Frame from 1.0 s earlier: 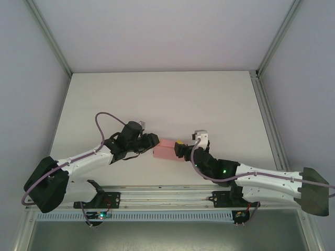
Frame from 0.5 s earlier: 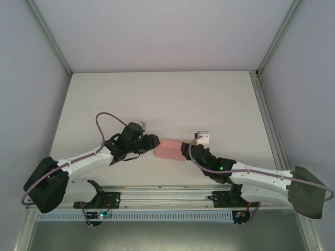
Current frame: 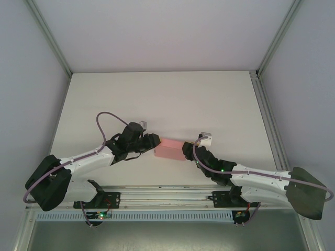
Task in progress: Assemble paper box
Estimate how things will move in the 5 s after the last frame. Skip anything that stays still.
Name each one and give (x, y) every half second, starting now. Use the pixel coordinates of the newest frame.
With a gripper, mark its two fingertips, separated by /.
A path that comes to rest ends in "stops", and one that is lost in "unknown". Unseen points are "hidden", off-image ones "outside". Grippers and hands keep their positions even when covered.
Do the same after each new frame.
robot's left gripper: (157, 143)/(161, 141) (158, 142)/(161, 141) (155, 143)/(162, 140) (154, 141)/(159, 137) (155, 142)/(158, 140) (156, 141)/(157, 140) (158, 140)/(159, 139) (153, 141)/(158, 139) (139, 129)/(156, 125) (113, 129)/(132, 124) (109, 131)/(128, 125)
robot's right gripper: (185, 142)/(191, 143) (186, 141)/(190, 142) (185, 140)/(189, 141) (185, 140)/(189, 141) (185, 141)/(189, 141) (185, 141)/(189, 141) (187, 140)/(190, 141) (184, 142)/(191, 142) (175, 137)/(193, 134) (160, 147)/(171, 132) (166, 148)/(170, 139)

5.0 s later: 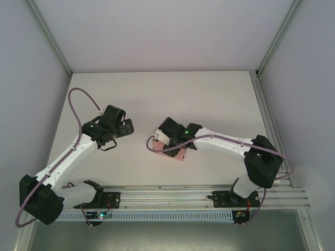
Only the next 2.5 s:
pink paper box: (169, 149) (170, 146) (171, 143) stops
robot's left gripper: (109, 131)/(128, 125) (106, 129)/(126, 123) (106, 130)/(125, 124) (100, 128)/(118, 120) (89, 126)/(107, 121) (98, 120)/(115, 118)
robot's right gripper: (166, 148)/(170, 139) (169, 129)/(171, 122) (167, 144)/(168, 132) (173, 138)/(184, 122) (228, 121)/(247, 124) (222, 117)/(240, 118)

